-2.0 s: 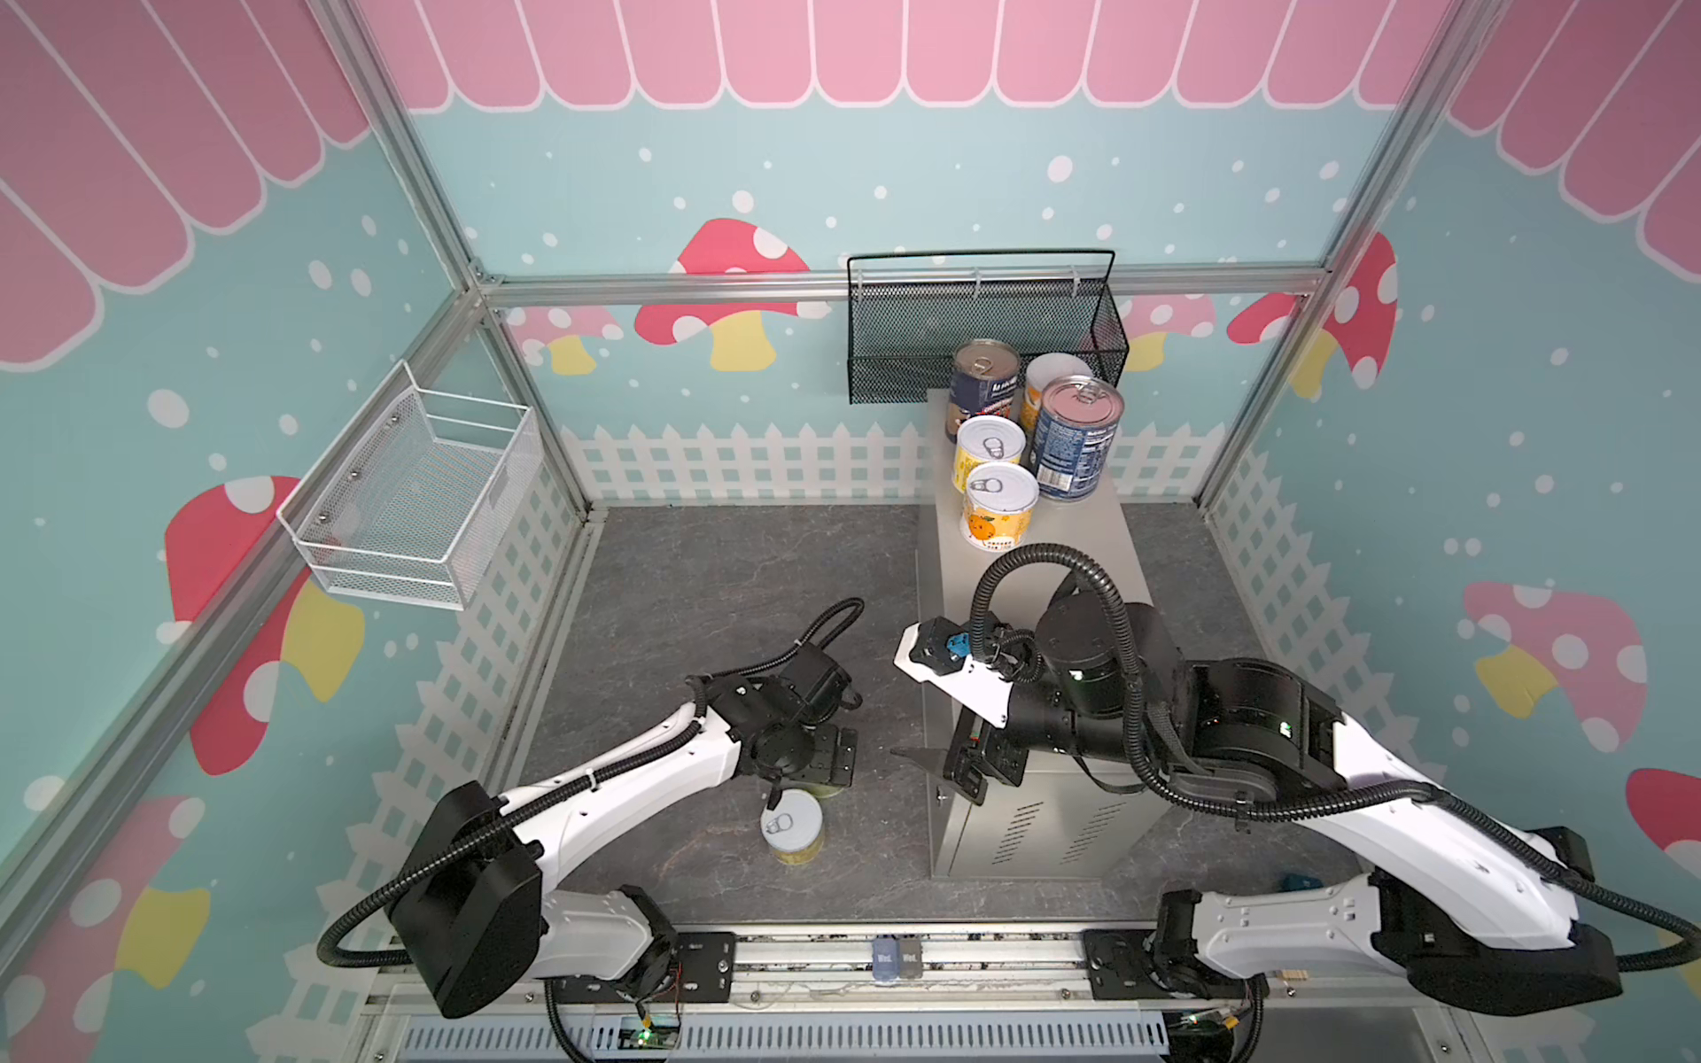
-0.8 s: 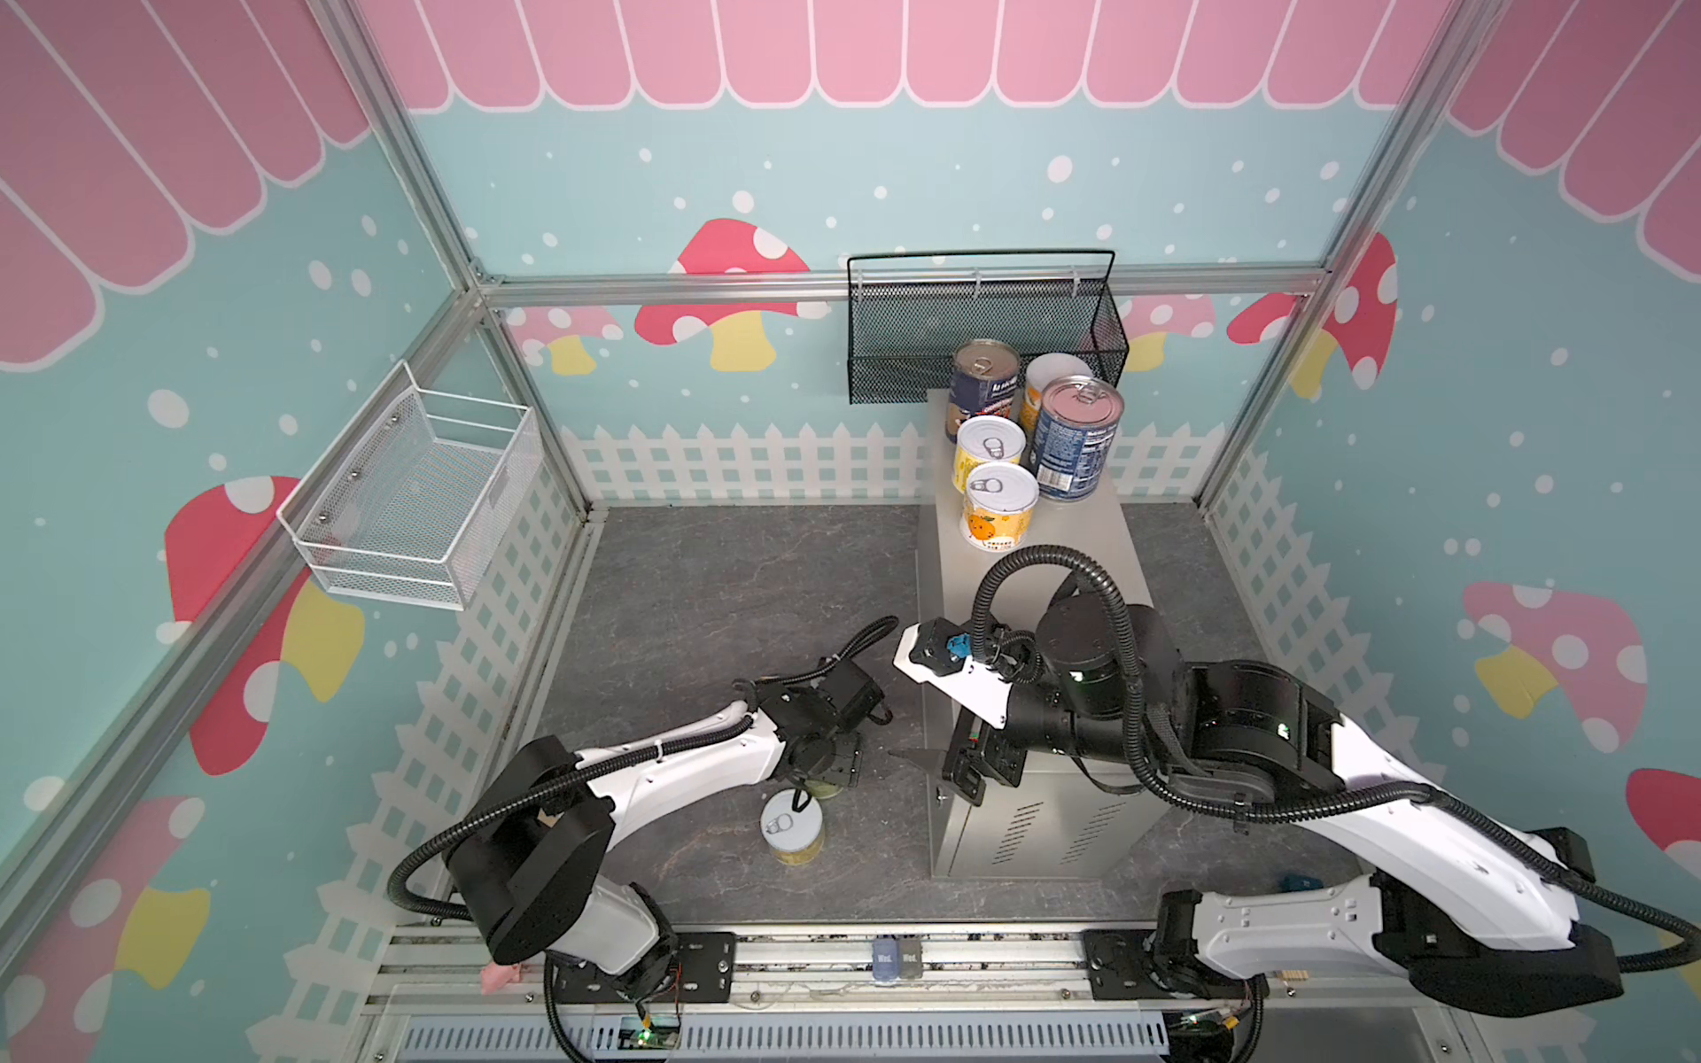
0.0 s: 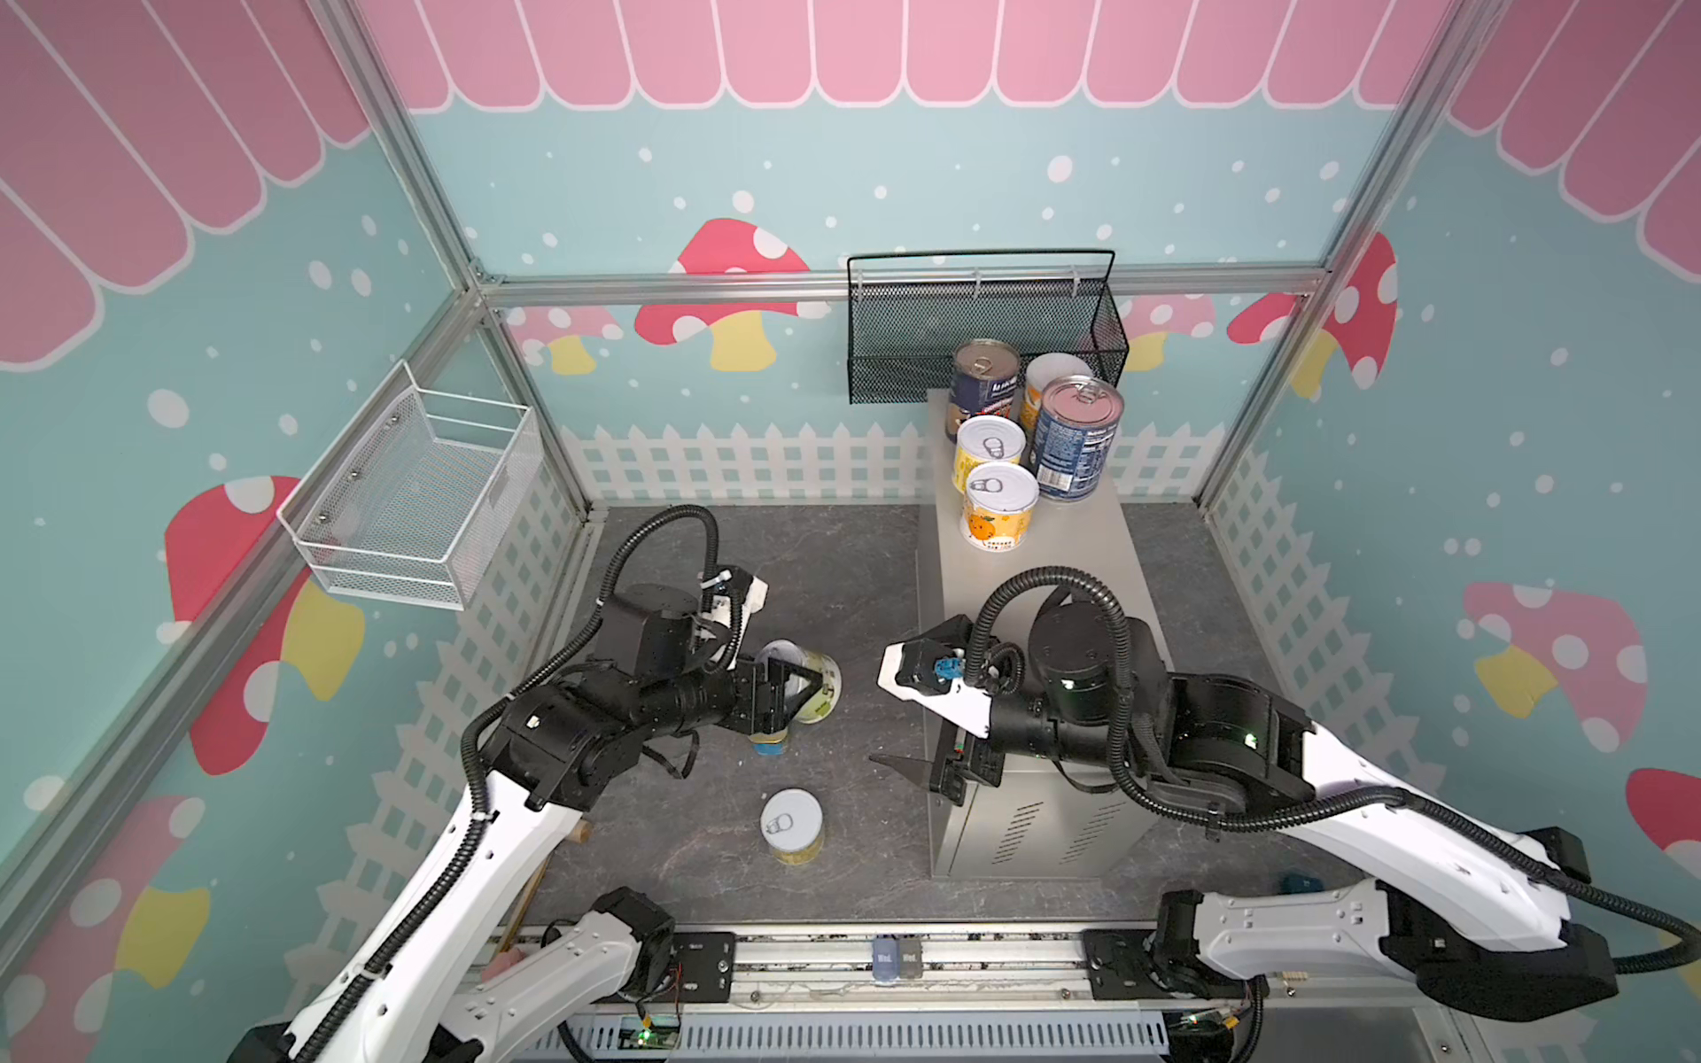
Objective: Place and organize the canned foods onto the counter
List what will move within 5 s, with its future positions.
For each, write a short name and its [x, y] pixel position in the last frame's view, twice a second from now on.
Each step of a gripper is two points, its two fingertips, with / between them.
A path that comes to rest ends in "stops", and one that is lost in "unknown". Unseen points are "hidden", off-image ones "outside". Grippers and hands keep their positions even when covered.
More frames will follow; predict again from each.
green-label can: [800, 683] [807, 676] [816, 675] [819, 670] [841, 650] [898, 654] [930, 649] stops
robot's left gripper: [770, 670]/[817, 681] [782, 653]/[820, 674] [794, 653]/[828, 679] [797, 651]/[830, 677] [785, 631]/[828, 678] [825, 600]/[847, 657] [886, 617]/[889, 688] [922, 623]/[927, 691] [933, 623]/[937, 686] [942, 607]/[950, 681] [944, 606]/[950, 665]
robot's right gripper: [875, 757]/[900, 651] [830, 751]/[853, 649] [809, 727]/[838, 631] [811, 714]/[833, 639] [819, 700]/[849, 626] [879, 703]/[914, 632] [905, 702]/[935, 630] stops

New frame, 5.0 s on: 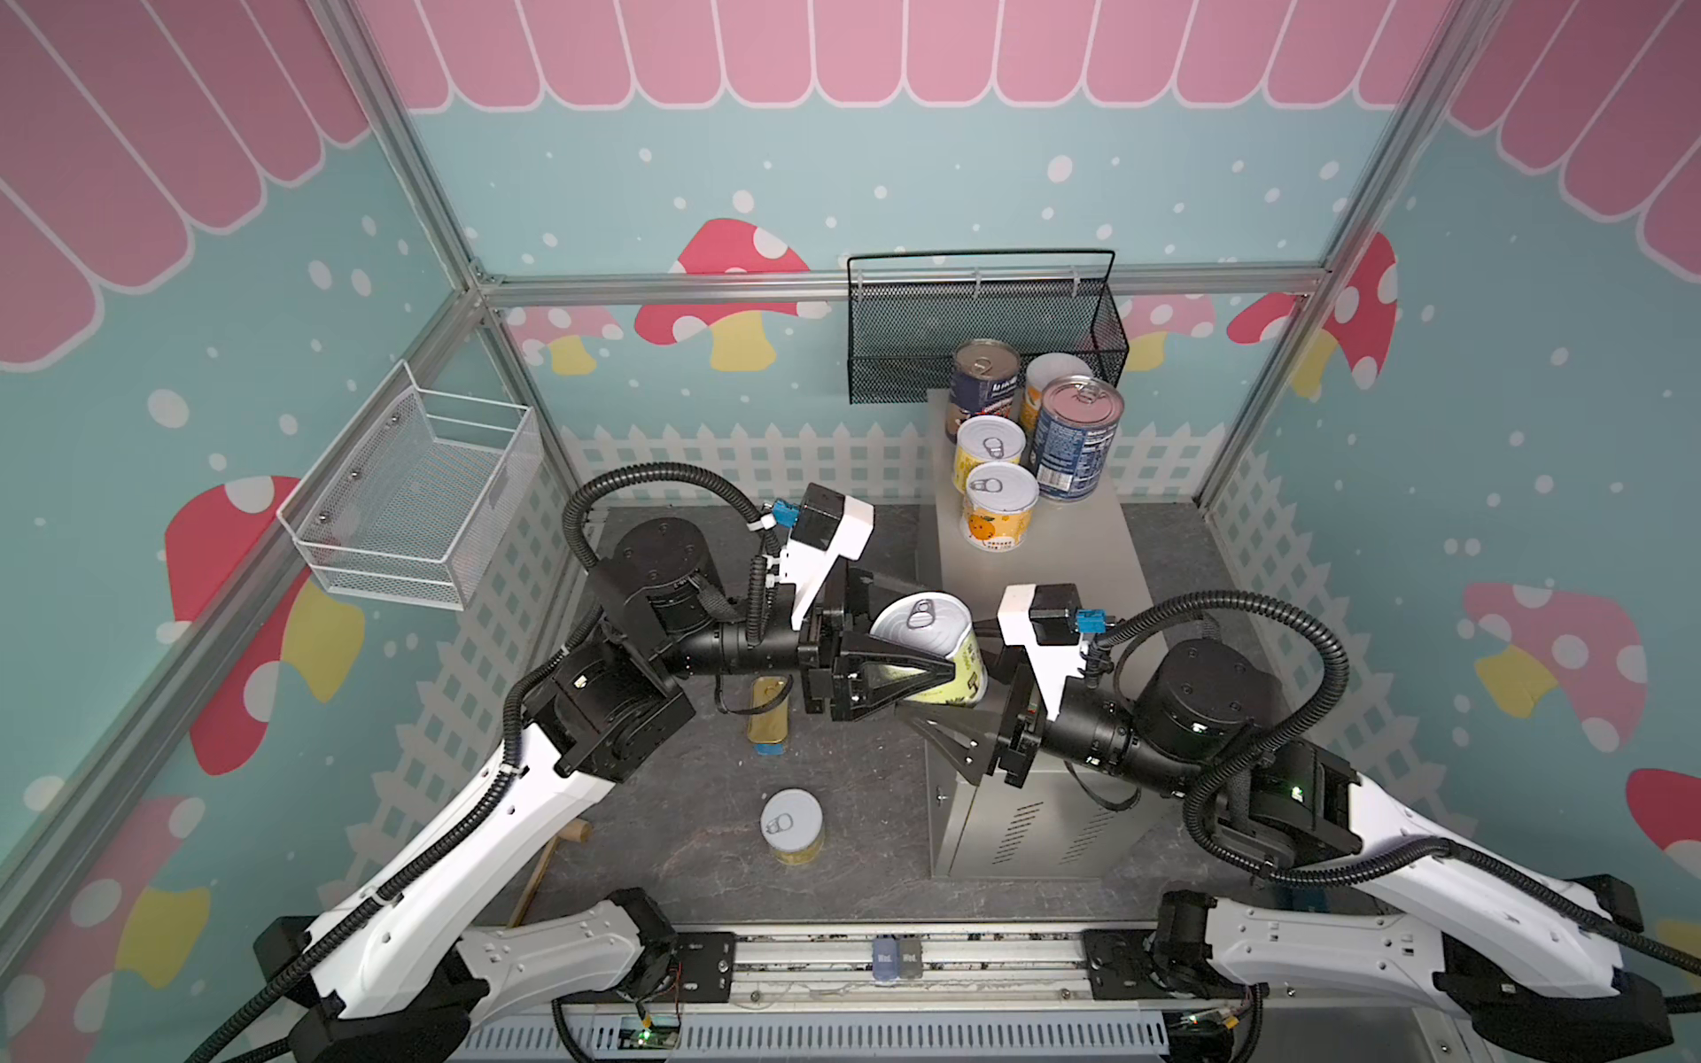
green-label can: [928, 651] [928, 652] [959, 661] [1027, 670] [1051, 657] [1055, 646] [1063, 623] [1071, 600] [1082, 576] [1095, 565] [1100, 565]
robot's left gripper: [944, 606]/[950, 665] [939, 603]/[951, 661] [974, 619]/[991, 677] [1040, 624]/[1068, 683] [1060, 607]/[1099, 683] [954, 566]/[1000, 663] [879, 614]/[921, 708] [873, 619]/[916, 705] [865, 618]/[907, 701] [867, 618]/[908, 700] [885, 623]/[923, 701]
robot's right gripper: [900, 707]/[930, 635] [935, 714]/[971, 623] [1027, 693]/[1081, 620] [1080, 697]/[1148, 638] [1092, 702]/[1162, 644] [1036, 700]/[1108, 636] [1001, 669]/[1068, 616] [1019, 641]/[1084, 604] [1039, 574]/[1106, 550] [1052, 566]/[1123, 538] [1059, 596]/[1140, 554]

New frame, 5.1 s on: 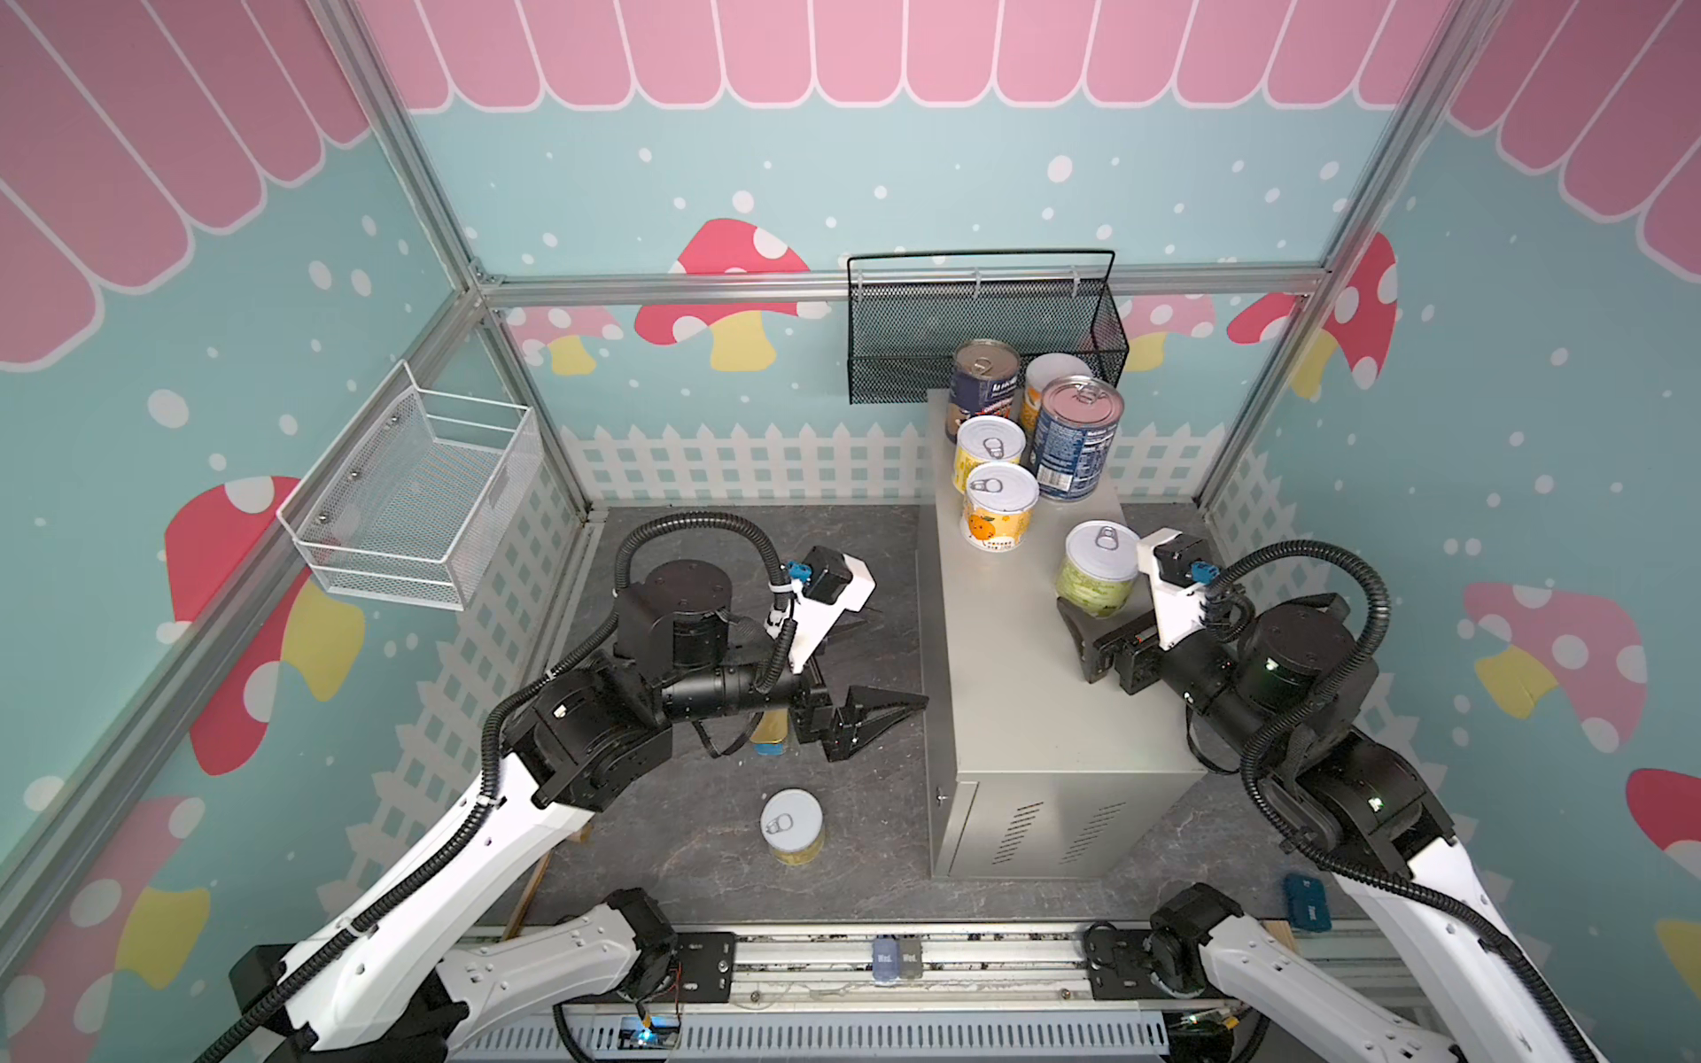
green-label can: [1100, 566] [1102, 566] [1106, 563] [1108, 561] [1108, 561] [1103, 539] [1103, 526] [1098, 521] [1089, 512] stops
robot's right gripper: [1060, 600]/[1141, 557] [1067, 588]/[1147, 548] [1086, 585]/[1155, 537] [1091, 590]/[1144, 538] [1093, 575]/[1137, 530] [1092, 551]/[1130, 513] [1090, 539]/[1129, 503] [1085, 532]/[1125, 497] [1073, 521]/[1113, 488] stops

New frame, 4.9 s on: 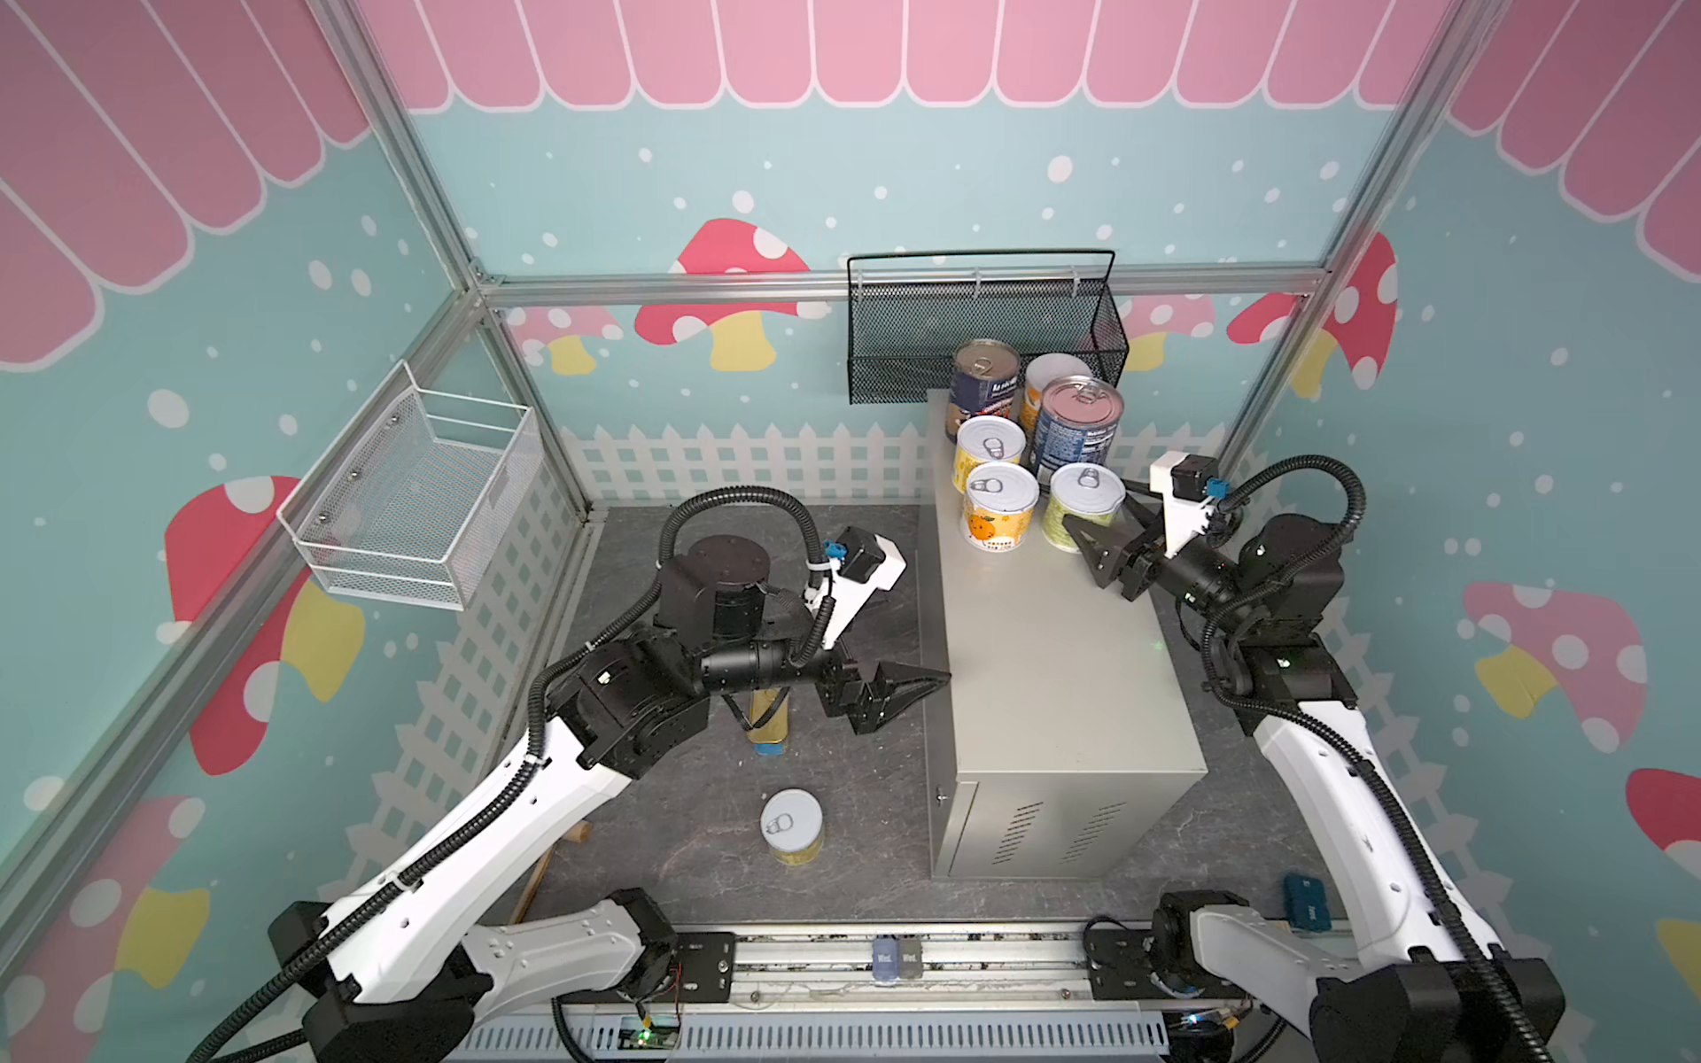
robot's left gripper: [905, 602]/[946, 677] [905, 602]/[946, 678] [905, 602]/[946, 678] [905, 602]/[946, 678] [906, 602]/[947, 677] [909, 599]/[950, 673] [908, 599]/[950, 673] [878, 601]/[931, 665] [794, 608]/[867, 644] [741, 668]/[819, 676] [748, 757]/[822, 754]
robot's right gripper: [1066, 518]/[1107, 486] [1057, 530]/[1110, 492] [1082, 540]/[1149, 498] [1135, 495]/[1216, 464] [1142, 488]/[1216, 463] [1127, 503]/[1194, 476] [1125, 504]/[1190, 477] [1158, 513]/[1240, 489] [1139, 556]/[1208, 503] [1028, 605]/[1071, 539] [876, 670]/[912, 584]

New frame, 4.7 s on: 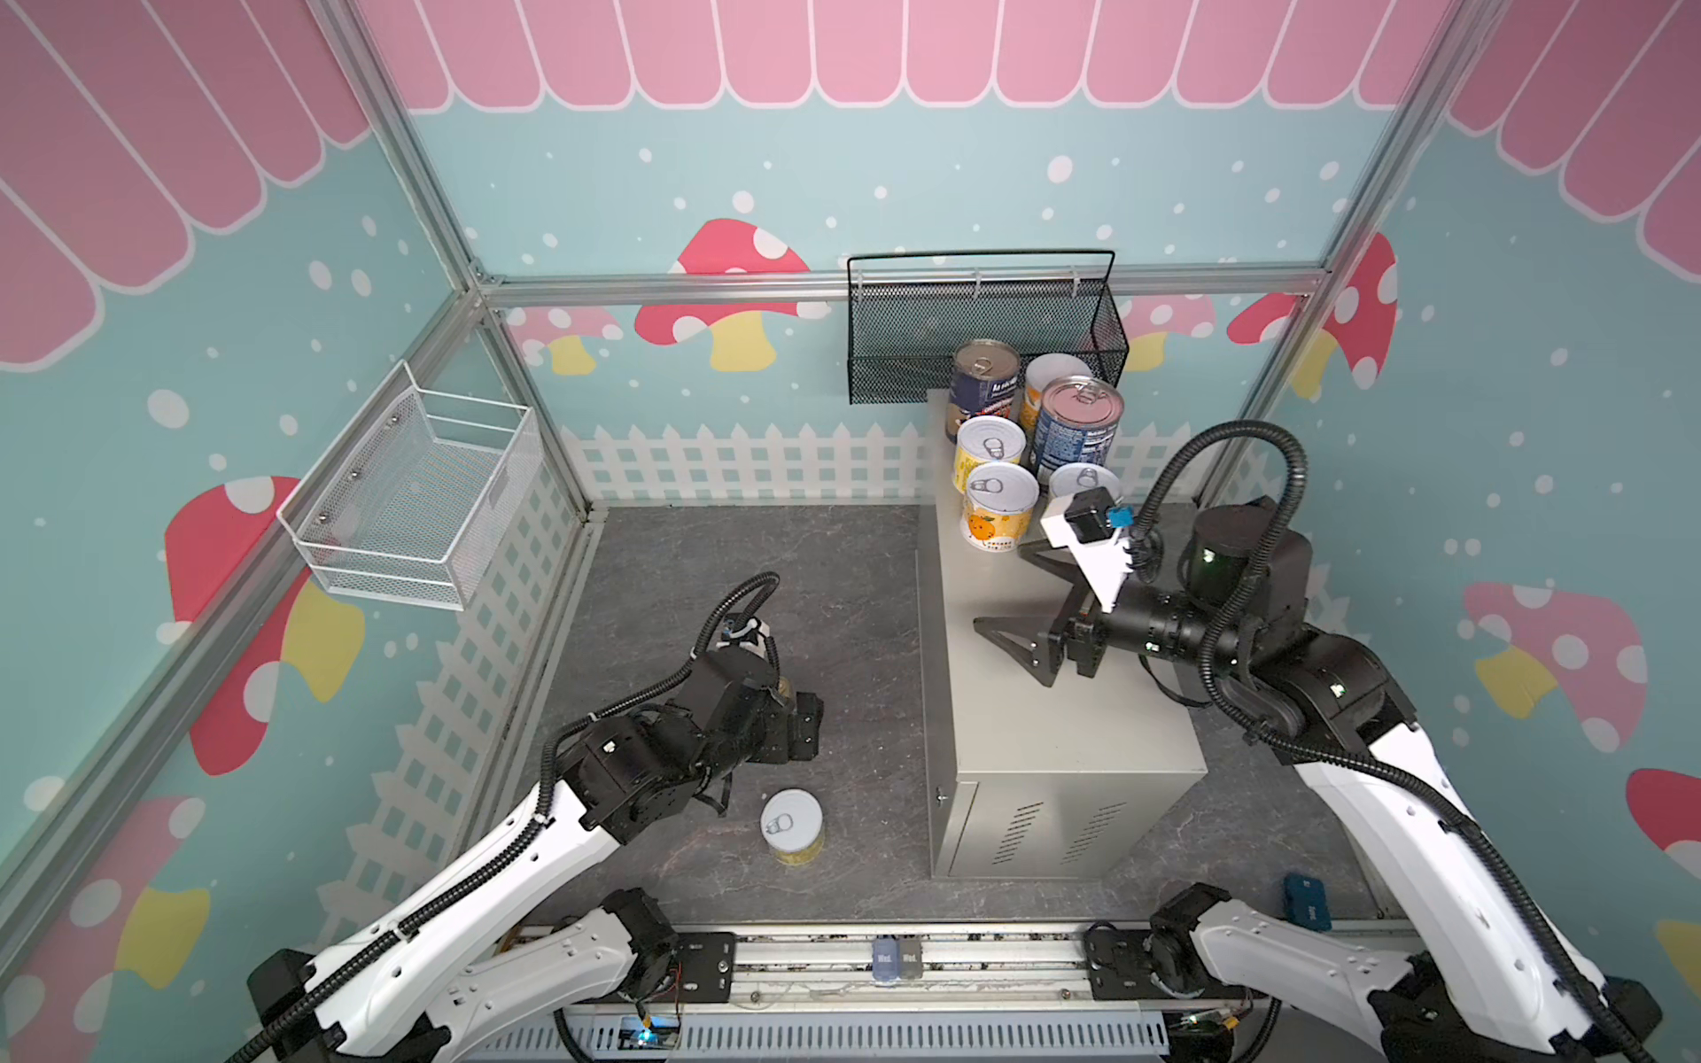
yellow-label can: [792, 826] [792, 826] [792, 826] [792, 822] [795, 793] [804, 730] [816, 673] [853, 646] [898, 640] [943, 641] [987, 634]
robot's left gripper: [744, 704]/[820, 707] [752, 785]/[825, 781] [753, 826]/[826, 826] [767, 826]/[824, 825] [762, 800]/[814, 798] [772, 725]/[825, 729] [788, 660]/[841, 674] [820, 630]/[870, 656] [868, 619]/[914, 657] [908, 619]/[954, 664] [965, 605]/[1010, 651]
robot's right gripper: [978, 622]/[1019, 553] [857, 682]/[893, 596] [874, 684]/[913, 597] [884, 684]/[925, 598] [889, 679]/[932, 593] [909, 669]/[958, 584] [992, 665]/[1055, 584] [1041, 672]/[1115, 606] [1064, 671]/[1146, 621] [1081, 676]/[1165, 627] [1091, 681]/[1174, 632]

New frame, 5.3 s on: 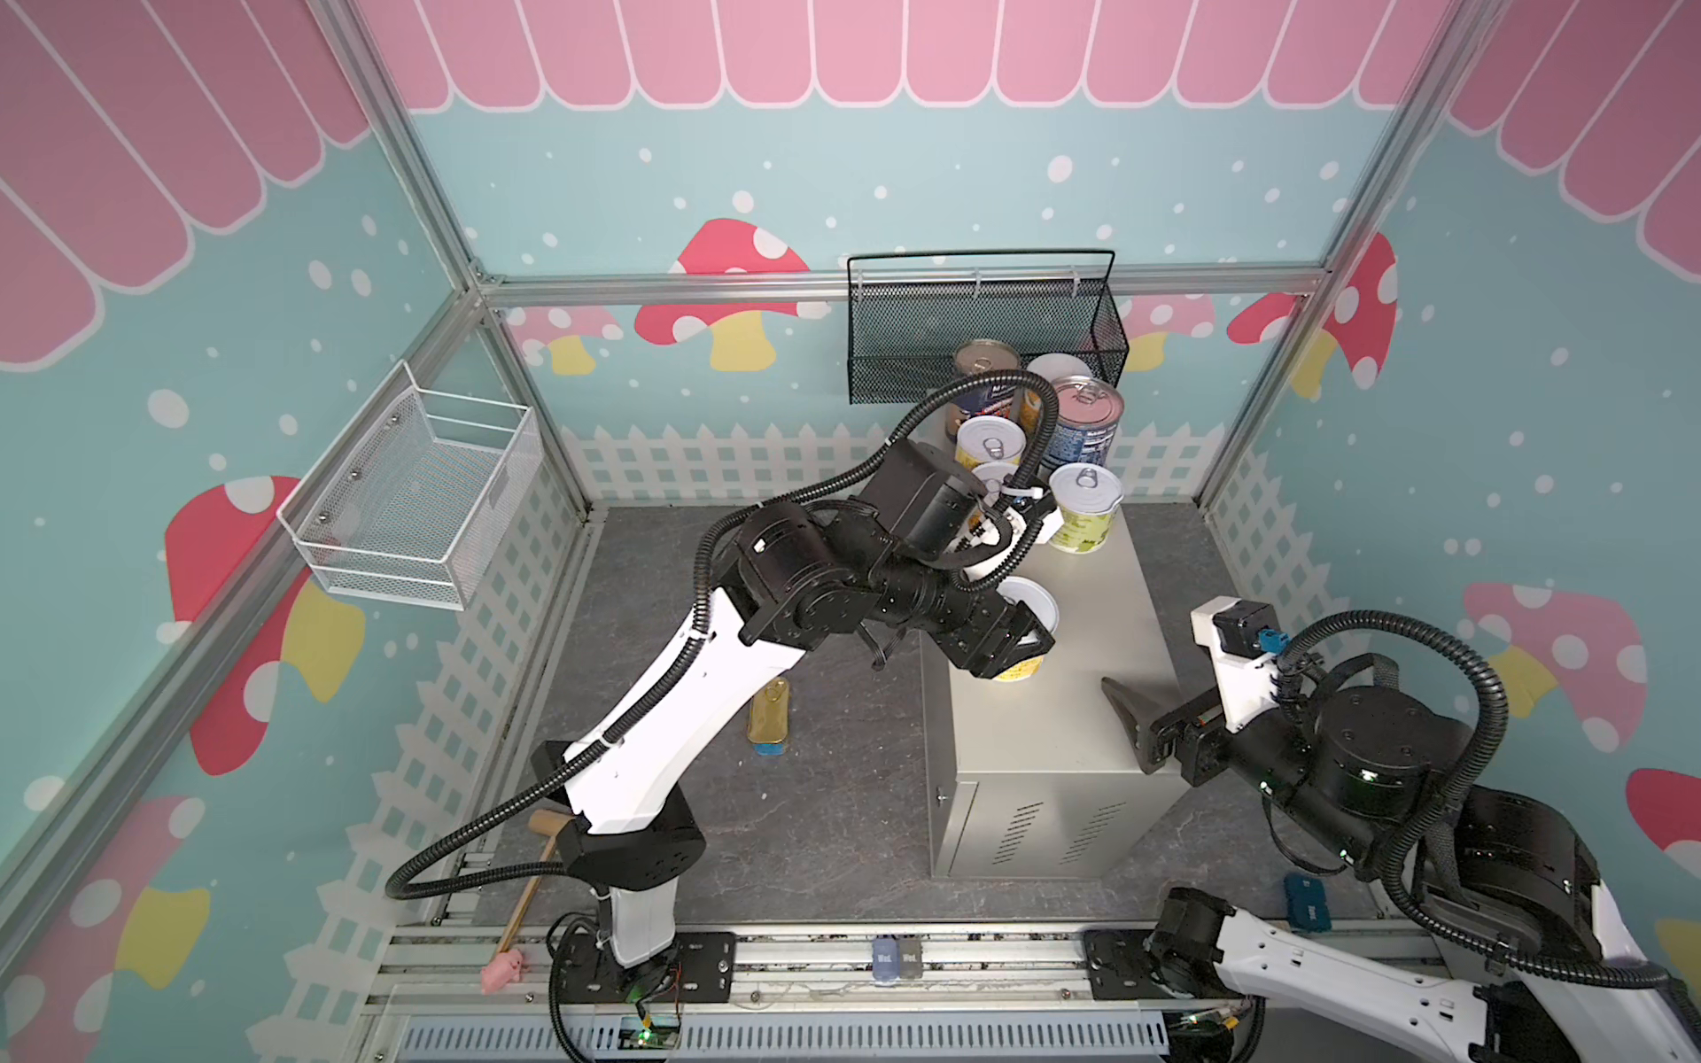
yellow-label can: [1013, 630] [1015, 627] [1018, 625] [1018, 625] [1023, 625] [1031, 611] [1022, 594] [1016, 579] stops
robot's left gripper: [997, 596]/[1043, 642] [977, 611]/[1034, 679] [956, 624]/[1004, 705] [982, 607]/[1026, 682] [999, 601]/[1037, 663] [1010, 587]/[1045, 639] [1001, 571]/[1040, 617] [993, 557]/[1032, 601] [997, 552]/[1036, 596] [985, 545]/[1041, 608] [934, 565]/[995, 632]
robot's right gripper: [1103, 681]/[1188, 634] [1100, 678]/[1185, 632] [1089, 665]/[1176, 619] [1103, 666]/[1191, 621] [1089, 675]/[1172, 621] [1088, 676]/[1171, 622] [1090, 677]/[1173, 624] [1093, 678]/[1176, 626] [1094, 677]/[1177, 626] [1094, 673]/[1180, 624] [1086, 649]/[1179, 613]

